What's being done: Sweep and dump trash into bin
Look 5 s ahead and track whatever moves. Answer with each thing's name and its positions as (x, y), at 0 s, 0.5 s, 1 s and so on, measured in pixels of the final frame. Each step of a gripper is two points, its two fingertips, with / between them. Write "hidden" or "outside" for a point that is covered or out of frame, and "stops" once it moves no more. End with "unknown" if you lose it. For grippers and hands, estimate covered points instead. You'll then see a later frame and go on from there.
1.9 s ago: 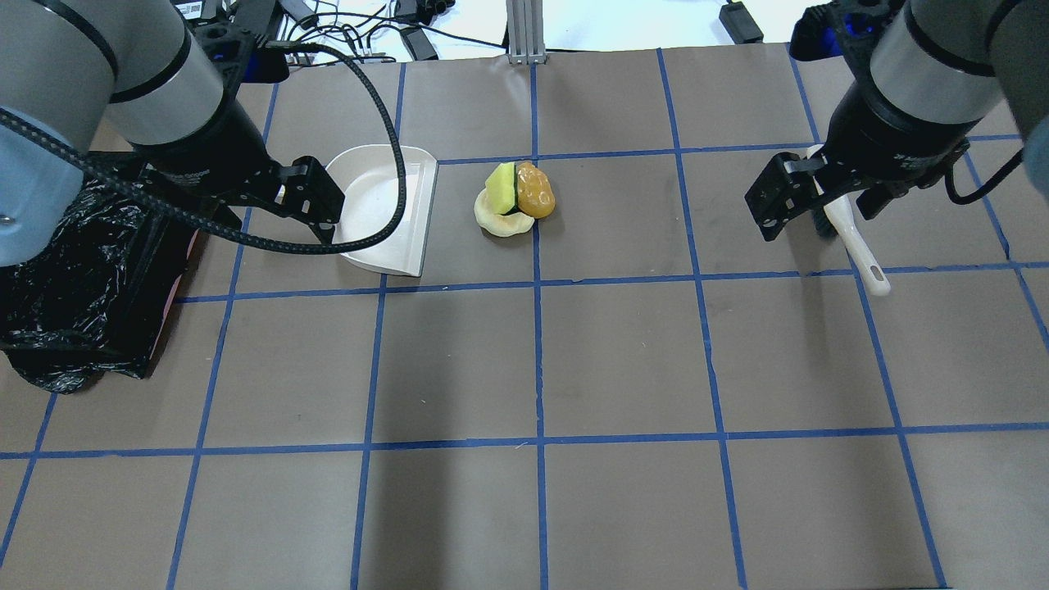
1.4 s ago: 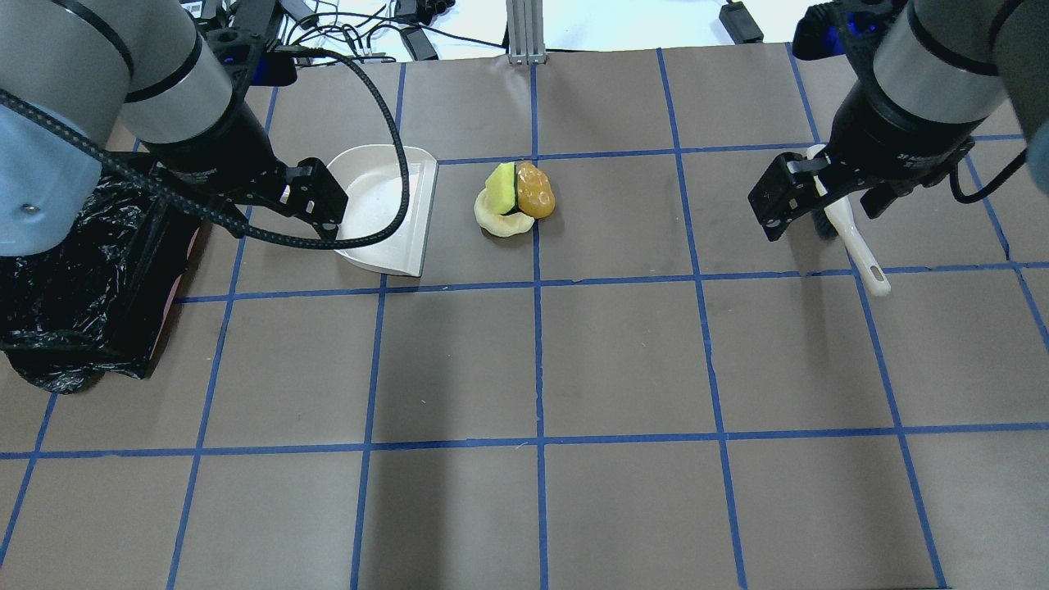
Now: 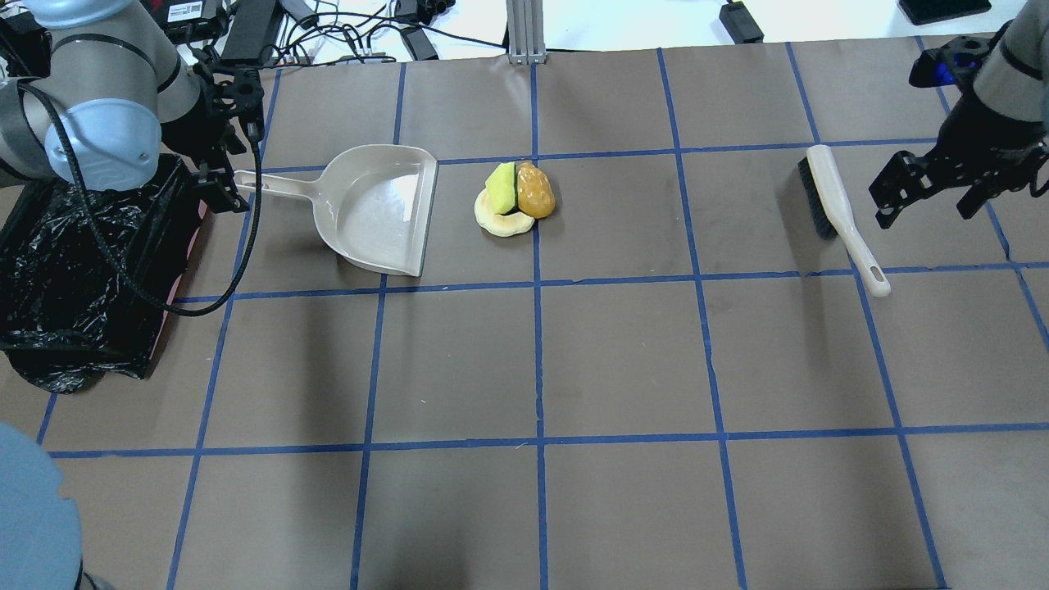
white brush with black bristles: (841, 215) (841, 215) (841, 215) (841, 215) (841, 215) (841, 215) (841, 214) (841, 213) (837, 203) (795, 184) (721, 180)
robot's left gripper: (241, 156)/(244, 209) (257, 155)/(245, 205) (269, 161)/(257, 207) (267, 164)/(257, 209) (268, 172)/(259, 211) (269, 180)/(263, 208) (270, 186)/(266, 203) (271, 180)/(268, 196) (277, 180)/(273, 196) stops
robot's right gripper: (882, 223)/(957, 215) (850, 255)/(916, 245) (841, 264)/(903, 255) (854, 272)/(914, 266) (844, 270)/(900, 266) (848, 270)/(890, 267) (849, 272)/(885, 269) (857, 271)/(875, 270) (856, 264)/(873, 263) (819, 235)/(836, 234) (713, 228)/(729, 230)

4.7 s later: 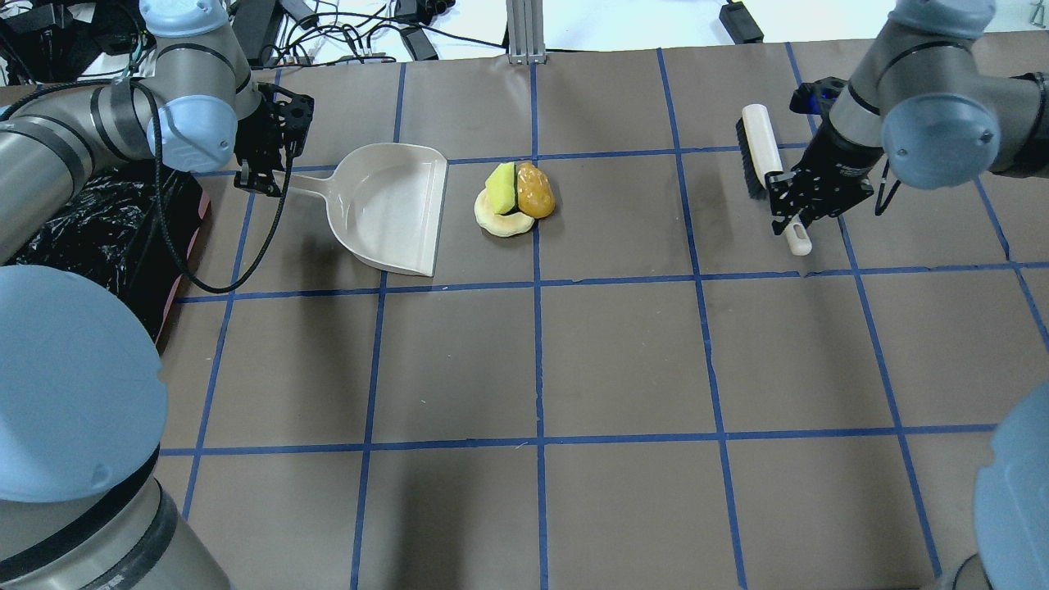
beige dustpan: (377, 205) (379, 206) (380, 206) (380, 206) (380, 206) (380, 206) (380, 206) (380, 206) (380, 206) (375, 201) (361, 187)
white brush with black bristles: (770, 175) (684, 183) (600, 191) (565, 209) (523, 220) (477, 223) (436, 224) (407, 221) (431, 198) (493, 175) (637, 140)
yellow-green sponge: (502, 187) (502, 187) (501, 187) (500, 187) (477, 187) (439, 188) (402, 185) (374, 182) (376, 182) (375, 180) (357, 169)
orange-brown potato-shaped lump: (534, 190) (534, 190) (534, 190) (531, 188) (507, 187) (479, 187) hidden hidden hidden (419, 172) (400, 156)
pale curved bread piece: (500, 218) (500, 218) (500, 218) (500, 218) (481, 218) (447, 218) (410, 218) (384, 216) hidden (387, 217) (373, 205)
robot's right gripper: (778, 230)/(795, 231) (668, 228)/(685, 231) (588, 243)/(605, 246) (553, 264)/(569, 267) (517, 275)/(533, 278) (467, 276)/(482, 280) (419, 280)/(434, 286) (391, 271)/(407, 277) (406, 254)/(423, 260) (482, 231)/(499, 236) (634, 198)/(653, 200)

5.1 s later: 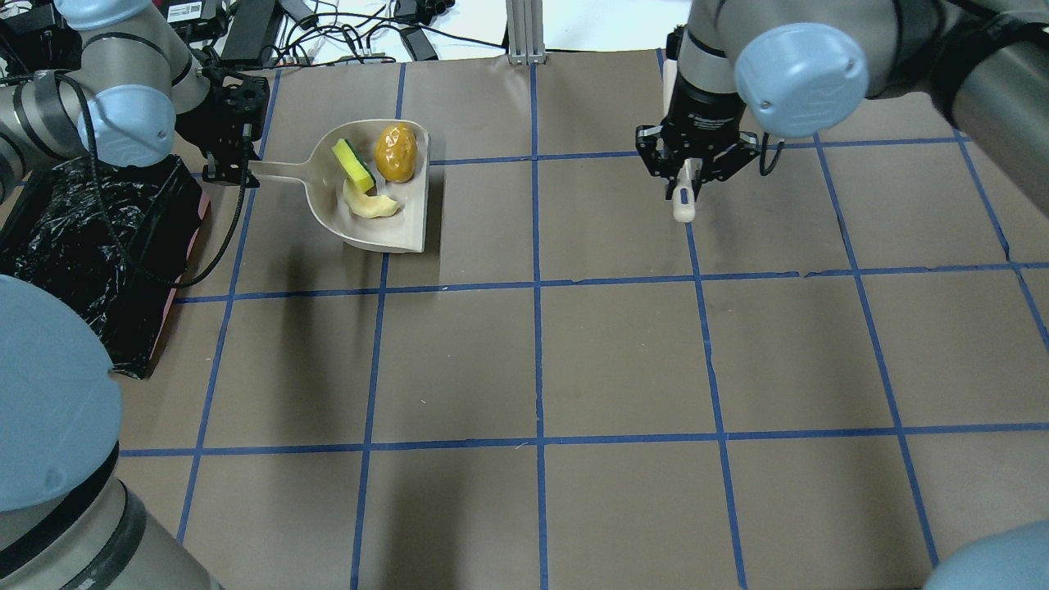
beige dustpan: (357, 184) (316, 166) (245, 159) (133, 175) (59, 207) (15, 232) (2, 259) (4, 268) stops
white brush with black bristles: (675, 131) (791, 163) (836, 190) (849, 207) (846, 208) (845, 207) (842, 208) stops
yellow-green sponge: (352, 166) (308, 147) (234, 141) (121, 158) hidden hidden hidden hidden hidden hidden (2, 262)
orange-brown potato-shaped lump: (395, 152) (353, 131) (282, 122) (170, 137) (85, 170) (21, 198) (0, 224) (6, 233) (20, 234) (24, 241) (35, 243)
pale curved bread piece: (369, 202) (328, 186) (260, 182) (150, 200) (72, 234) (15, 261) hidden hidden hidden hidden hidden
robot's left gripper: (257, 168)/(255, 186) (209, 159)/(206, 177) (131, 159)/(129, 179) (2, 184)/(0, 205) outside outside outside outside outside outside outside
robot's right gripper: (671, 196)/(691, 198) (798, 220)/(818, 221) (851, 251)/(869, 251) (861, 264)/(878, 264) (857, 264)/(874, 264) (857, 261)/(874, 262) (854, 264)/(871, 264) (855, 264)/(871, 265) (852, 264)/(872, 265) (844, 259)/(889, 260) (861, 228)/(926, 227)

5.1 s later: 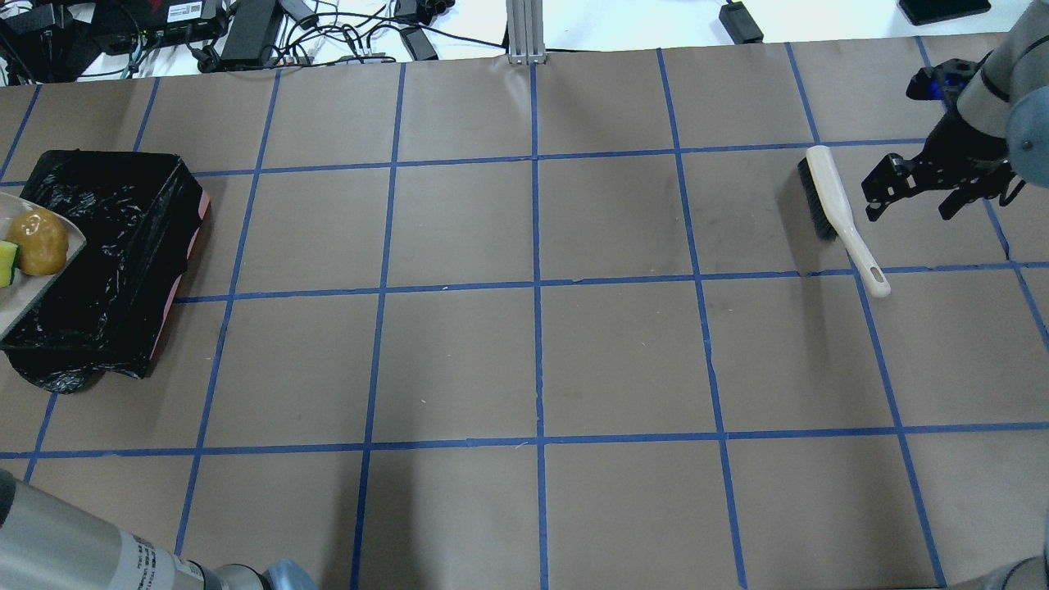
beige dustpan: (10, 264) (12, 258) (15, 252) (29, 241) (63, 221) (166, 181) (279, 165) (346, 181) (364, 192) (369, 199) (375, 206)
yellow-green sponge: (2, 262) hidden hidden hidden (90, 320) (90, 320) (90, 320) hidden hidden hidden hidden
robot's left gripper: outside outside outside outside outside (55, 128)/(43, 148) (169, 139)/(162, 156) (244, 160)/(239, 176) (264, 168)/(260, 184) (275, 180)/(270, 196) (282, 166)/(274, 196)
robot's right gripper: (871, 215)/(939, 215) (888, 164)/(970, 161) (810, 156)/(893, 147) (744, 178)/(824, 158) (749, 187)/(832, 165) (734, 189)/(816, 170) (716, 203)/(798, 192) stops

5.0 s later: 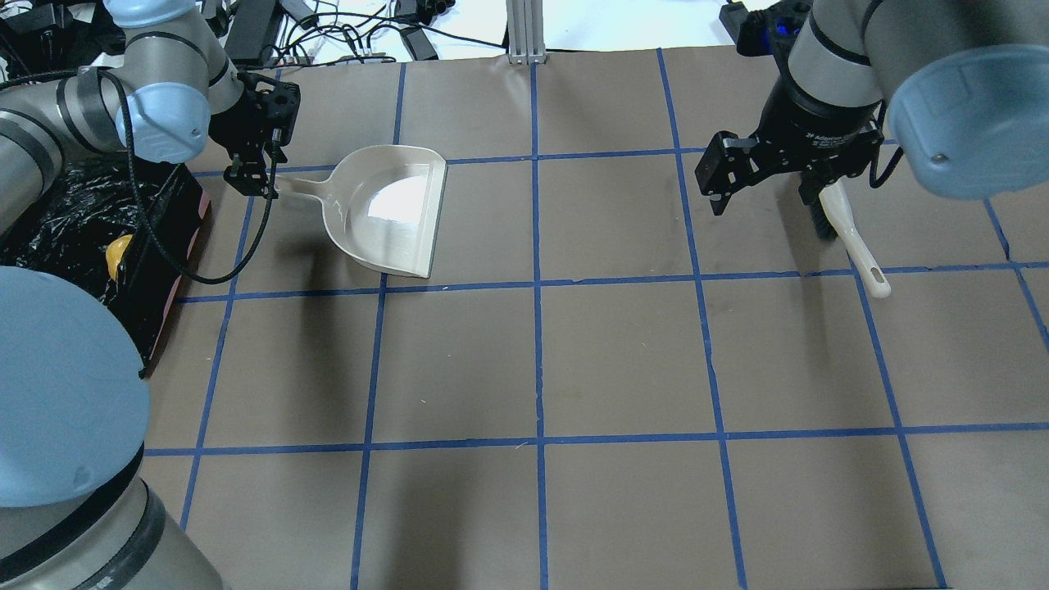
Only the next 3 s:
robot's left gripper: (281, 166)/(274, 196) (270, 138)/(265, 176) (213, 116)/(222, 154) (205, 132)/(246, 162) (245, 154)/(312, 165) (227, 170)/(314, 168) (217, 182)/(306, 178)

